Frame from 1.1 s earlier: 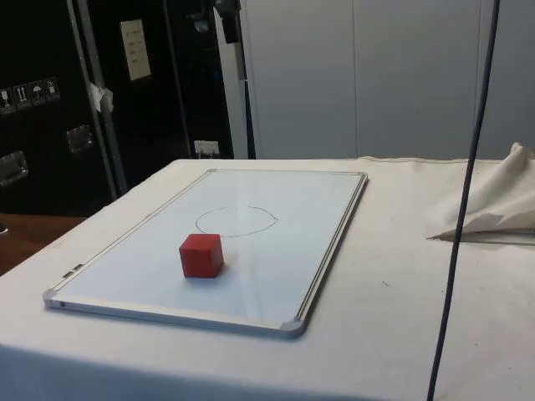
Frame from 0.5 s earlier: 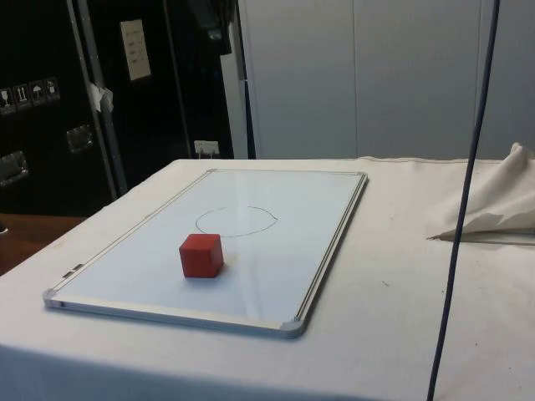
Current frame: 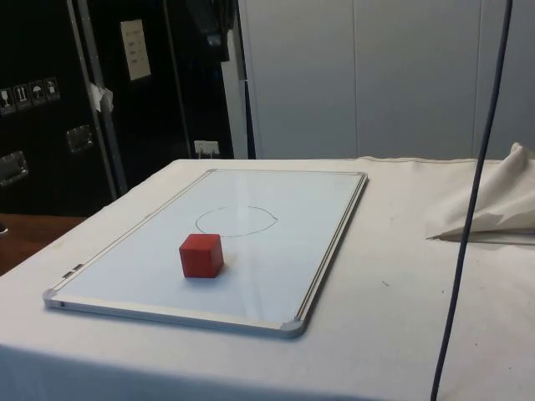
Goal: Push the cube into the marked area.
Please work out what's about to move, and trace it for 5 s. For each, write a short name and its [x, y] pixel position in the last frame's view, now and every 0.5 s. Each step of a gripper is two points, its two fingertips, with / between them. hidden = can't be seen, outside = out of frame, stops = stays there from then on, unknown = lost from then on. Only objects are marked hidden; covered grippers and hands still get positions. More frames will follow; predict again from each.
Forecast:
red cube: [201, 255] [201, 255] [201, 255] [201, 255] [201, 255] [201, 255] [201, 255] [201, 255] [203, 252] [206, 249] [211, 242]
robot gripper: [220, 59]/[222, 58] [211, 74]/[212, 73] [201, 106]/[202, 104] [195, 155]/[196, 154] [180, 210]/[182, 207] [163, 257]/[166, 255] [160, 284]/[162, 281] [166, 291]/[168, 288] [177, 283]/[179, 280] [188, 272]/[190, 269] [200, 260]/[201, 258]

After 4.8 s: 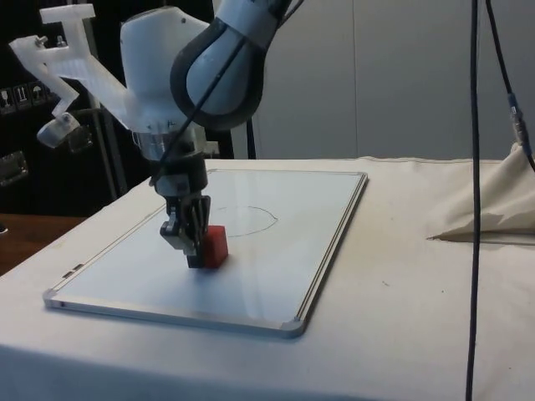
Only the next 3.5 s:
red cube: [207, 246] [216, 234] [224, 225] [229, 219] [234, 213] [237, 209] stops
robot gripper: [196, 266]/[197, 263] [206, 253]/[207, 250] [214, 241]/[215, 239] [219, 233]/[221, 230] [225, 224]/[227, 222] [227, 219]/[229, 216] [219, 220]/[221, 217] [213, 219]/[215, 216]

